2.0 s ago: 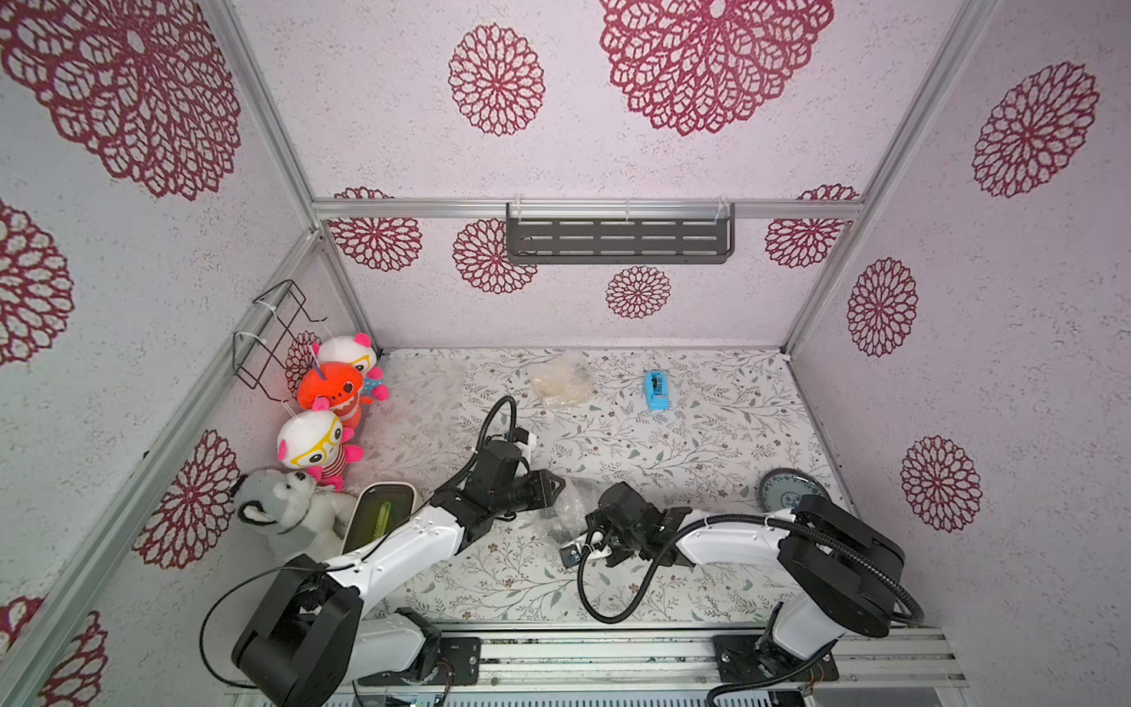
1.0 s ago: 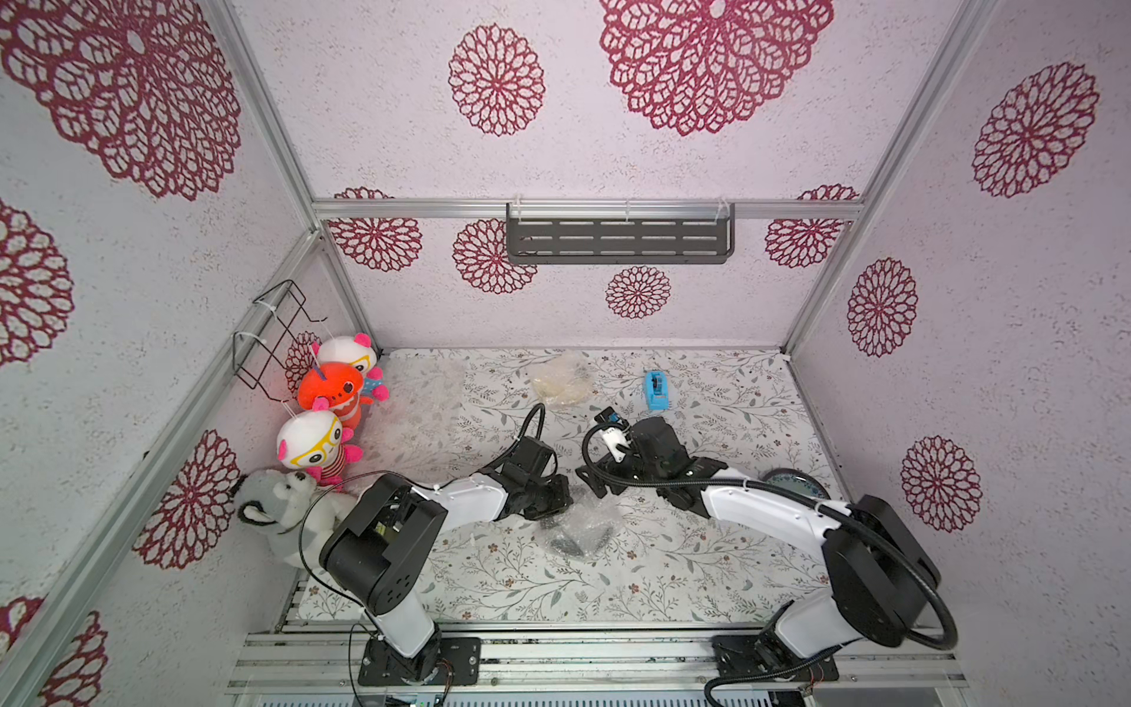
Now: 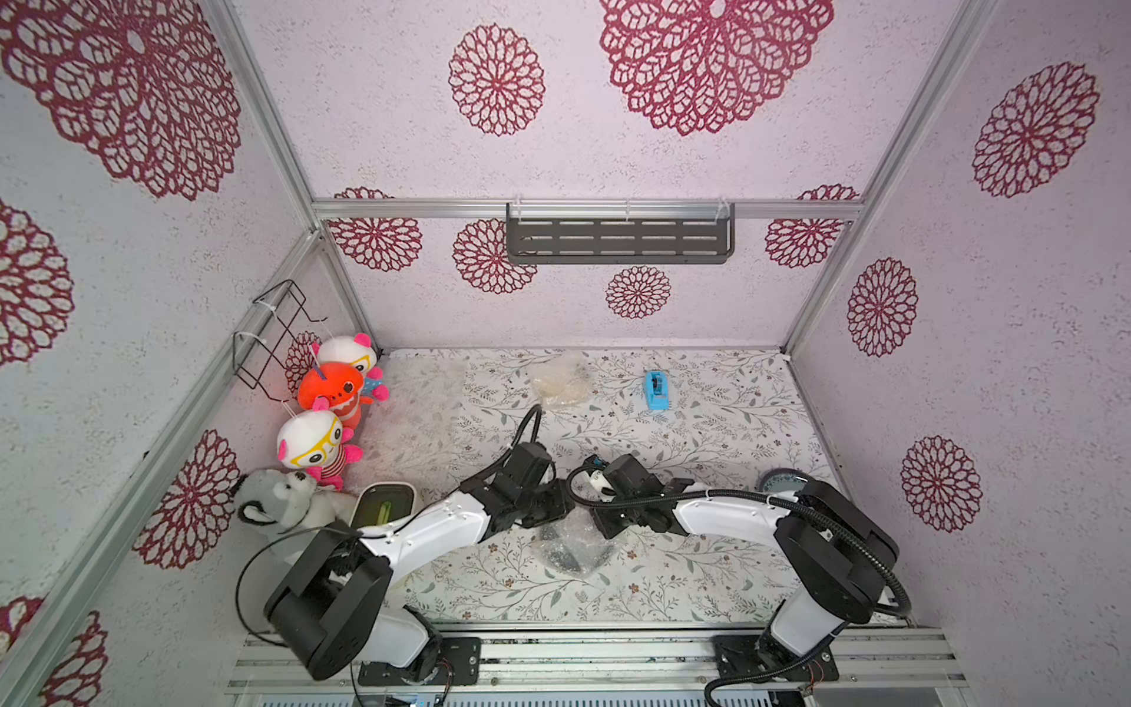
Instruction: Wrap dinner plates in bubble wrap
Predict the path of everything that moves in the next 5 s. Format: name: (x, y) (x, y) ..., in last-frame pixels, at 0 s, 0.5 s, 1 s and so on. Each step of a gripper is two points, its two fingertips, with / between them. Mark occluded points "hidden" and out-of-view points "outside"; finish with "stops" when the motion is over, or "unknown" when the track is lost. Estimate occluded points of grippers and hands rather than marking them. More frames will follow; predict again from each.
plate in clear bubble wrap: (574, 541) (578, 539) (581, 514) (581, 504) (581, 504) (581, 510) (587, 510) (596, 505) stops
robot's left gripper: (573, 505)/(573, 504) (565, 572)/(565, 571) (580, 544)/(581, 544) (573, 499)/(574, 499) (574, 416)/(574, 416) (587, 494)/(587, 494) (585, 523)/(585, 522) (584, 520)/(585, 520) (583, 513)/(583, 513) stops
robot's right gripper: (588, 520)/(597, 514) (585, 517)/(595, 511) (579, 510)/(590, 501) (584, 510)/(594, 502) (585, 509)/(593, 502) (591, 510)/(599, 504) (594, 507)/(604, 502) (635, 459)/(657, 460) (668, 396)/(684, 400) (657, 390)/(668, 391) (657, 391)/(665, 391)

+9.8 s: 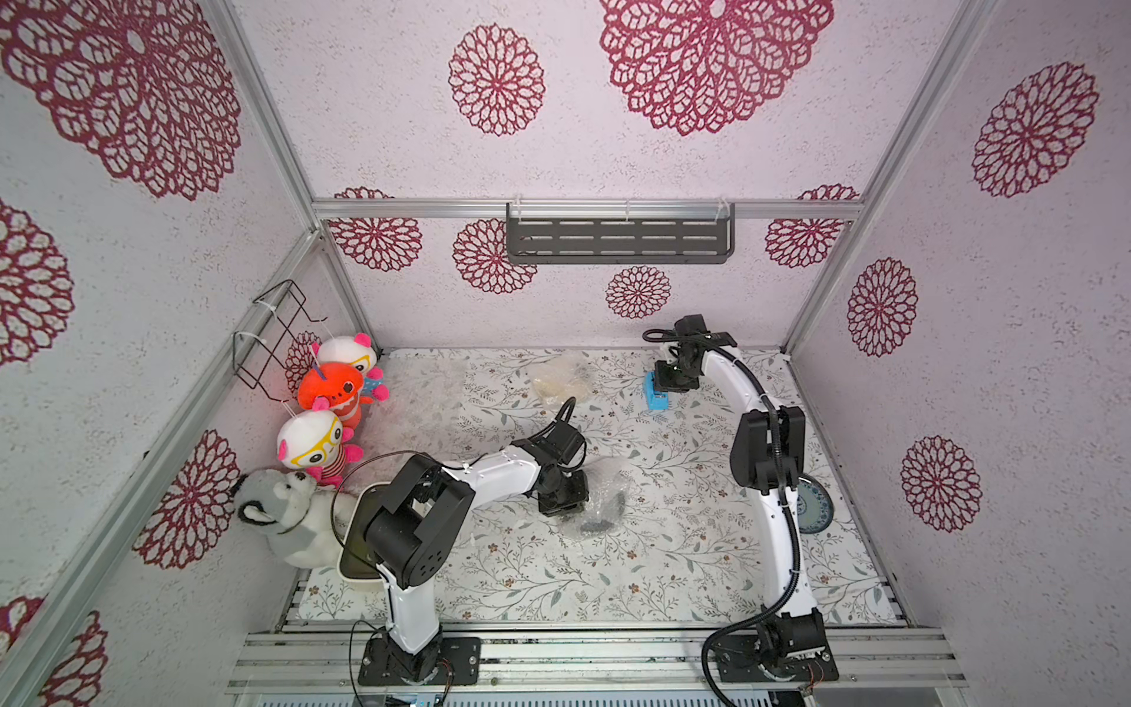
robot's right gripper: (656, 386)/(665, 386) (656, 390)/(664, 390) (654, 392)/(659, 391) (656, 391)/(657, 391) (655, 389)/(656, 390) (657, 388)/(658, 389) (669, 414)/(670, 415) (673, 458)/(674, 458) (676, 465)/(692, 471) (662, 415)/(675, 418) (656, 400)/(663, 403)

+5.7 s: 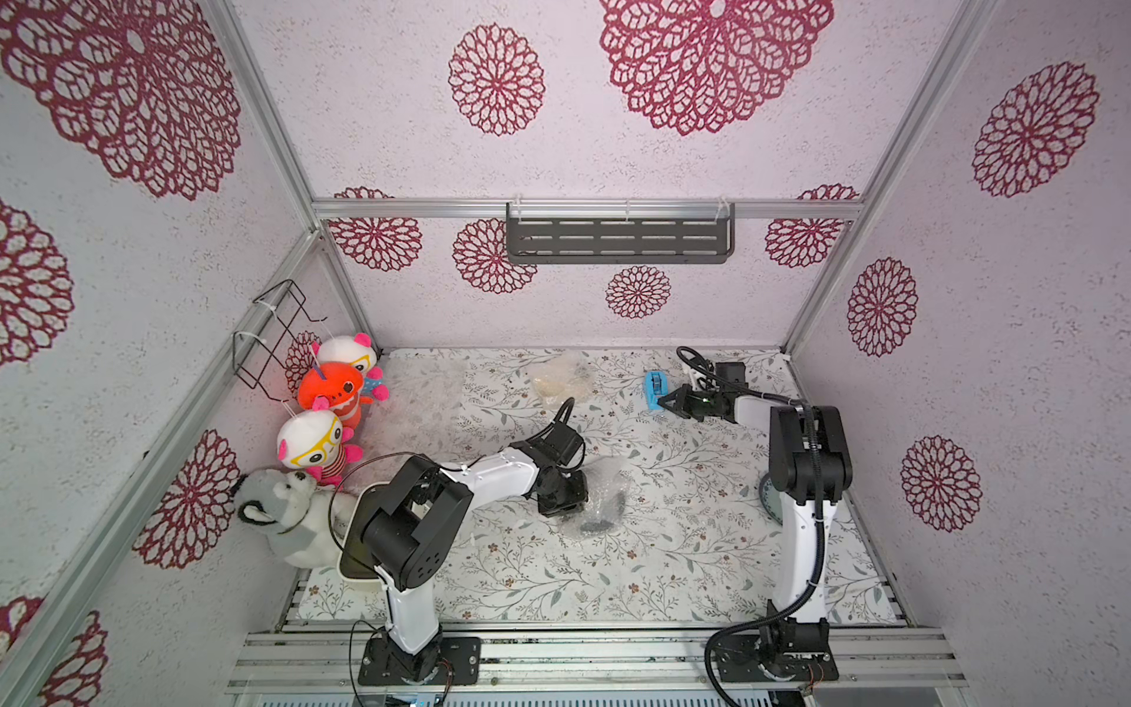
robot's right gripper: (660, 401)/(661, 401) (664, 411)/(664, 411) (679, 428)/(680, 428) (669, 445)/(684, 445) (661, 406)/(676, 409) (650, 397)/(661, 400) (652, 399)/(664, 403) (633, 397)/(647, 397) (641, 406)/(652, 405) (649, 406)/(651, 405) (677, 389)/(678, 389)

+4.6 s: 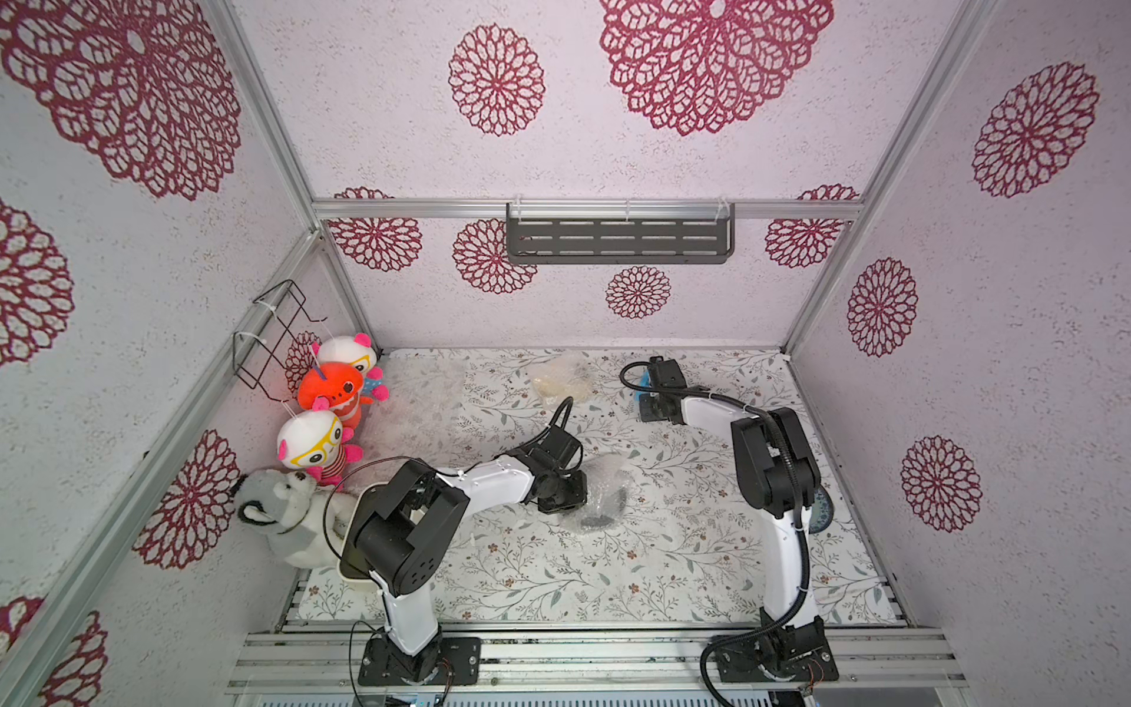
robot's right gripper: (655, 405)/(657, 405) (678, 390)/(679, 390) (686, 422)/(687, 421) (684, 433)/(686, 433) (649, 410)/(666, 408) (637, 409)/(655, 404) (641, 398)/(657, 391) (641, 404)/(655, 396) (650, 403)/(651, 402) (648, 409)/(649, 408) (666, 416)/(668, 416)

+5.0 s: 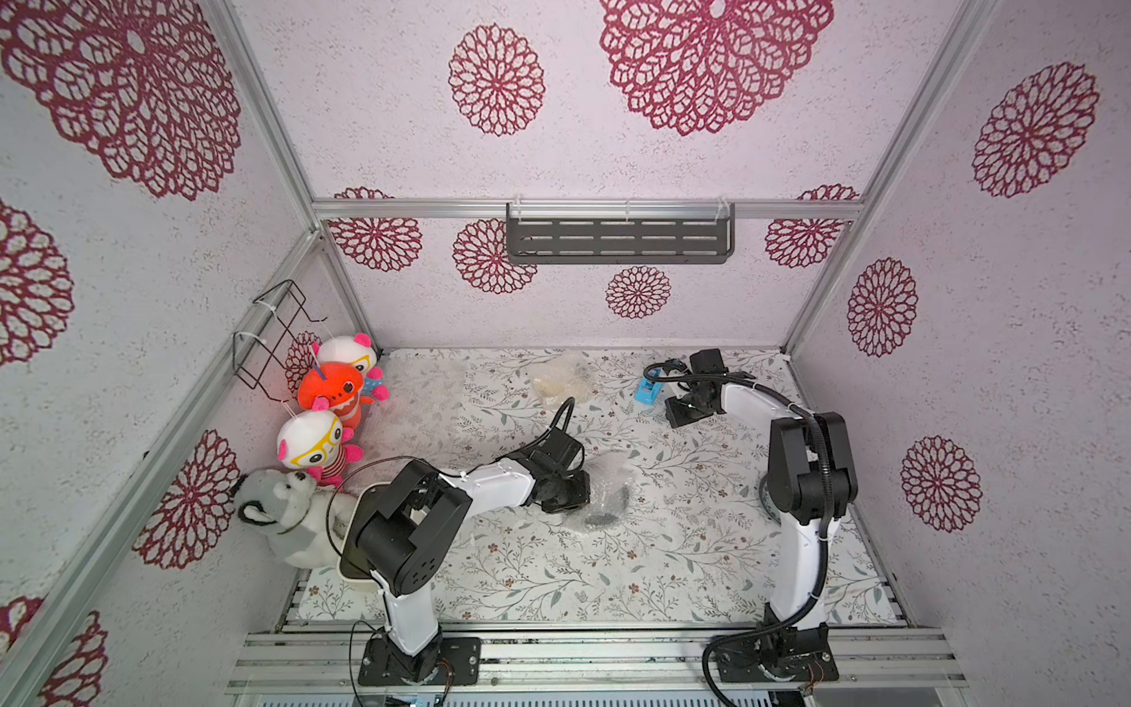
robot's right gripper: (666, 416)/(668, 416) (638, 401)/(653, 400) (675, 416)/(694, 418) (628, 402)/(644, 398) (636, 400)/(648, 397) (638, 403)/(648, 400) (646, 405)/(649, 404) (667, 421)/(669, 421) (641, 406)/(655, 404) (640, 407)/(652, 403) (652, 405)/(654, 405)

